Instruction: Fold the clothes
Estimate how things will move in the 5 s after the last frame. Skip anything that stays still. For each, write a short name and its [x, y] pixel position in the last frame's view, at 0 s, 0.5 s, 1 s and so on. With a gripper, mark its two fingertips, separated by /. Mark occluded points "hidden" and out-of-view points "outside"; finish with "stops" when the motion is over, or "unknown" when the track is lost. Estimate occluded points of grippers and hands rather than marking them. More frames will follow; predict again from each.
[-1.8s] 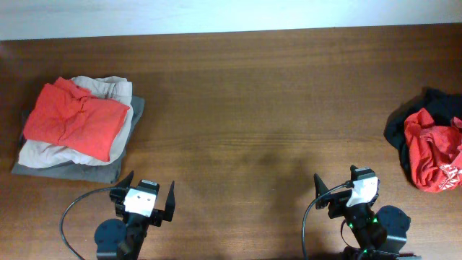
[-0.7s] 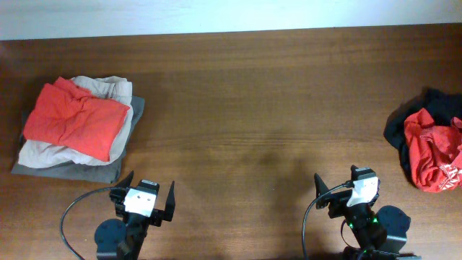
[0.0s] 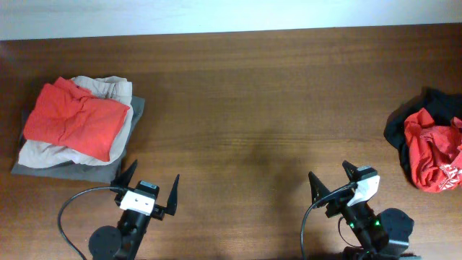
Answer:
red soccer T-shirt: [437, 150] [437, 150] [437, 150] [437, 150] [437, 151] [433, 145] [407, 119] [352, 120] [320, 126] [310, 129] [310, 129]
dark navy garment: [427, 129] [427, 129] [427, 129] [427, 129] [427, 129] [427, 129] [426, 132] [421, 132] [411, 134] stops
robot's left gripper: [138, 163]/[177, 176] [136, 123]/[175, 136] [153, 88]/[187, 98] [156, 90]/[189, 100] [173, 94]/[204, 105] [169, 94]/[202, 104] [168, 94]/[201, 103] [168, 94]/[201, 103] [162, 93]/[196, 102] stops
robot's right gripper: [311, 174]/[343, 163] [326, 158]/[359, 155] [335, 129]/[364, 145] [447, 133]/outside [457, 138]/outside outside [363, 52]/[363, 52] [286, 57]/[286, 57] [231, 71]/[231, 71] [285, 84]/[319, 85] [364, 136]/[392, 155]

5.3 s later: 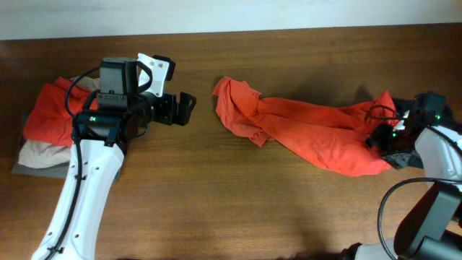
red soccer T-shirt: [310, 129] [308, 126] [317, 125] [329, 139] [323, 145] [323, 147] [321, 143] [298, 140] [251, 149] [261, 141] [262, 142]
robot's left gripper: [160, 93]/[195, 101] [160, 93]/[195, 101] [160, 92]/[195, 100] [163, 91]/[197, 99] [222, 115]/[243, 132] [255, 130]/[264, 141] [248, 114]/[248, 114] [205, 76]/[205, 76] [139, 89]/[139, 89] [169, 31]/[169, 31] [171, 35]/[200, 48]
robot's right gripper: [366, 144]/[382, 157] [358, 118]/[358, 118] [372, 103]/[372, 103] [383, 85]/[383, 85] [368, 93]/[368, 93] [365, 100]/[366, 101] [377, 104]/[377, 104] [401, 129]/[401, 129] [434, 145]/[434, 145] [406, 95]/[406, 96] [364, 77]/[381, 85]

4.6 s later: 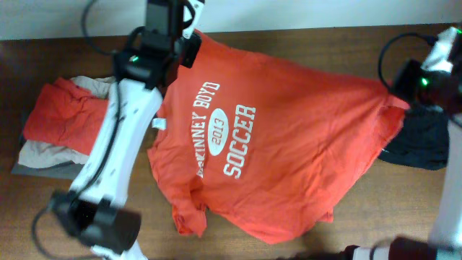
red soccer T-shirt: [266, 137] [260, 144] [257, 146] [255, 142] [252, 138] [249, 135] stops
robot's left gripper: [180, 33]/[182, 34] [167, 44]/[197, 59] [202, 64]/[202, 64] [212, 93]/[212, 93] [204, 81]/[204, 81] [177, 68]/[177, 68] [175, 56]/[179, 57] [202, 87]/[204, 88] [194, 72]/[198, 75] [173, 58]/[183, 64] [145, 52]/[159, 59]
robot's right gripper: [392, 83]/[396, 85] [364, 83]/[382, 91] [350, 113]/[350, 113] [332, 131]/[332, 132] [328, 107]/[328, 107] [335, 100]/[344, 103] [342, 116]/[354, 121] [323, 145]/[335, 148] [326, 150]/[357, 155] [338, 177]/[354, 189] [332, 182]/[336, 185]

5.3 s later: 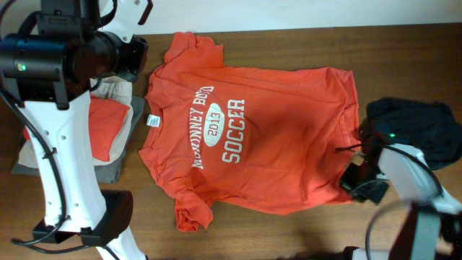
robot's left gripper: [135, 49]/[150, 55] [133, 49]/[151, 56] [116, 55]/[138, 63] [95, 130]/[119, 129] [172, 196]/[186, 191] [178, 200]/[191, 192] [183, 203]/[183, 203] [140, 181]/[152, 176] [143, 189]/[157, 185] [165, 222]/[179, 218] [174, 217]/[174, 217]
robot's right gripper: [352, 199]/[352, 199] [388, 188]/[396, 193] [370, 168]/[395, 186] [361, 166]/[387, 182] [356, 164]/[382, 179] [356, 164]/[381, 179] [356, 164]/[381, 179] [356, 164]/[381, 180] [343, 180]/[372, 197] stops

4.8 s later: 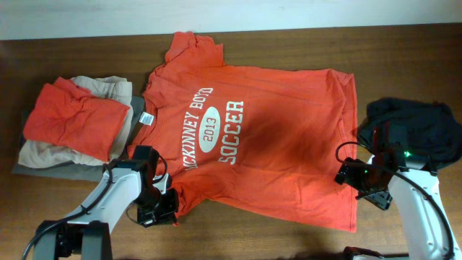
red soccer T-shirt: [249, 137] [251, 134] [251, 134] [251, 134] [250, 132] [249, 124] [247, 118] stops
robot's left gripper: [174, 221]/[174, 221] [166, 170]/[166, 170] [161, 165]/[161, 165] [161, 164]/[161, 164] [161, 163]/[161, 163] [161, 146]/[161, 146] [164, 128]/[168, 127] [165, 130]/[178, 129] [174, 150]/[186, 150] [184, 147]/[184, 147] [189, 112]/[196, 112]
robot's right gripper: [339, 180]/[368, 197] [340, 178]/[368, 196] [331, 186]/[362, 207] [320, 216]/[335, 231] [326, 218]/[327, 218] [340, 179]/[340, 179] [335, 144]/[336, 144] [325, 134]/[339, 142] [319, 150]/[333, 158] [316, 149]/[330, 156] [316, 149]/[330, 155]

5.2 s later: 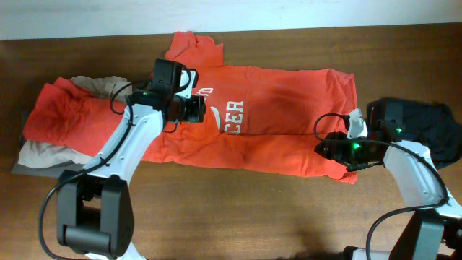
red soccer T-shirt: [247, 116] [247, 116] [247, 116] [248, 116] [250, 118] [253, 120] [256, 122] [256, 122] [256, 123] [265, 126] [278, 131]
dark navy garment: [411, 134] [411, 134] [411, 134] [411, 134] [411, 134] [411, 134] [411, 134] [411, 134] [411, 134] [420, 134] [429, 135]
robot's left gripper: [186, 108]/[204, 109] [172, 126]/[181, 126] [169, 139]/[169, 139] [169, 139]/[169, 139] [169, 139]/[169, 139] [169, 139]/[169, 139] [169, 139]/[169, 139] [164, 136]/[175, 136] [177, 73]/[182, 74] [188, 95]/[192, 96] [190, 93]/[194, 94]
robot's right gripper: [316, 149]/[330, 155] [330, 164]/[352, 177] [329, 164]/[348, 177] [341, 173]/[349, 178] [356, 156]/[375, 166] [346, 159]/[364, 169] [368, 177]/[368, 177] [368, 131]/[385, 144] [363, 116]/[368, 120] [388, 136]/[392, 139] [374, 113]/[384, 124]

